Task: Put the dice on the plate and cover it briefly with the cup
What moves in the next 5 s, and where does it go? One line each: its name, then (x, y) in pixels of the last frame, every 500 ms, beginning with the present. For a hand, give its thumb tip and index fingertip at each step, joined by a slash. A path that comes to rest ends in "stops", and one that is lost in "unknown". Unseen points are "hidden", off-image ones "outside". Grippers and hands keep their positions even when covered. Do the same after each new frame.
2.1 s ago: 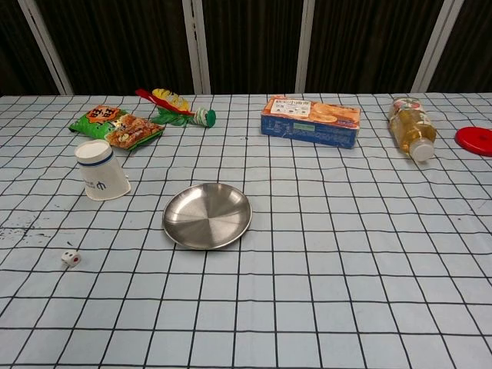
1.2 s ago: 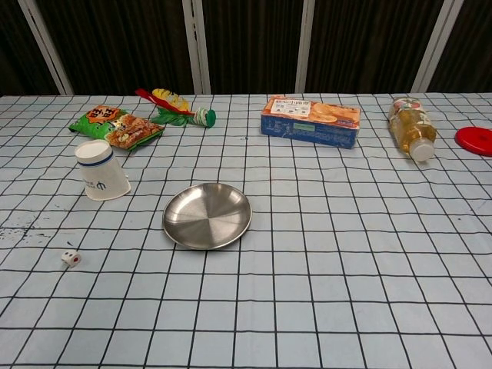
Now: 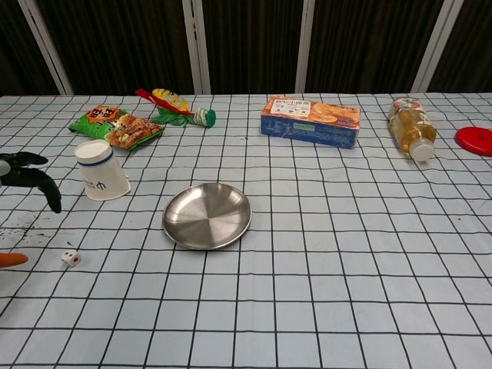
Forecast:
small white die: (71, 258) (71, 258) (71, 258) (71, 258) (71, 258) (70, 258) (71, 252) (117, 225) (176, 200) (207, 206) (216, 220)
silver robot hand with orange thumb: (26, 258)/(58, 211) (57, 258)/(81, 222) (52, 268)/(76, 234) (60, 269)/(81, 240) (66, 264)/(77, 246) (68, 266)/(77, 249) (71, 260)/(77, 245) (117, 233)/(122, 217) (176, 208)/(181, 192) (199, 209)/(209, 189) (190, 221)/(216, 166)

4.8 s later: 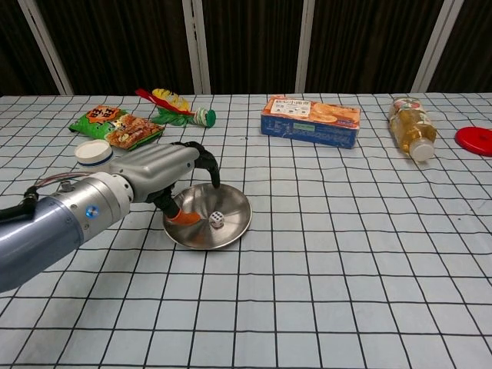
white paper cup with blue stripe: (101, 171) (101, 171) (101, 171) (101, 171) (101, 171) (101, 171) (102, 171) (103, 170) (121, 151) (164, 115) (203, 169)
silver robot hand with orange thumb: (198, 217)/(216, 187) (167, 216)/(202, 140) (98, 176)/(127, 112) (83, 171)/(109, 115) (82, 179)/(106, 131) (85, 174)/(105, 136) (89, 170)/(107, 139) (92, 168)/(109, 141) (109, 149)/(123, 119) (150, 112)/(164, 75) (191, 165)/(214, 133)

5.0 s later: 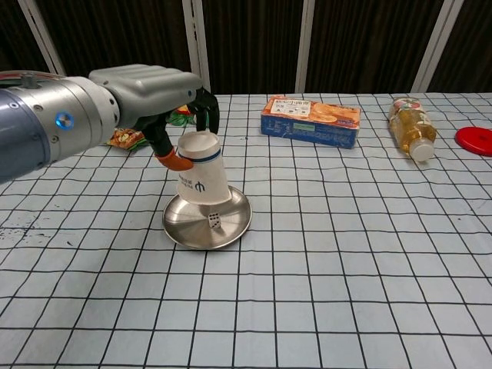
white paper cup with blue stripe: (203, 169) (211, 184) (213, 195) (215, 200) (217, 196) (213, 188) (214, 192) (213, 210) (206, 222) (204, 216) (201, 194)
round steel plate: (207, 216) (207, 216) (207, 216) (207, 216) (207, 215) (207, 213) (210, 216) (212, 225) (210, 230) (209, 229) (205, 218)
silver robot hand with orange thumb: (191, 165)/(214, 133) (201, 181)/(222, 148) (203, 192)/(223, 160) (206, 199)/(224, 167) (209, 196)/(226, 164) (206, 189)/(224, 158) (208, 195)/(227, 163) (204, 218)/(222, 183) (196, 231)/(214, 194) (194, 226)/(213, 189) (191, 204)/(212, 171)

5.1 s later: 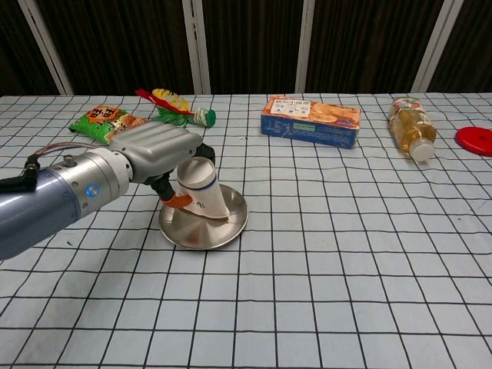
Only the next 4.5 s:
white paper cup with blue stripe: (201, 189) (208, 211) (191, 221) (193, 201) (206, 200) (158, 138) (72, 137) (83, 161) (97, 172) (96, 172)
round steel plate: (204, 216) (205, 223) (198, 234) (195, 226) stops
silver robot hand with orange thumb: (191, 199)/(211, 167) (200, 224)/(221, 188) (183, 234)/(201, 194) (186, 210)/(208, 176) (198, 211)/(220, 176) (146, 153)/(169, 114) (62, 151)/(80, 114) (75, 174)/(91, 139) (61, 183)/(95, 118) outside

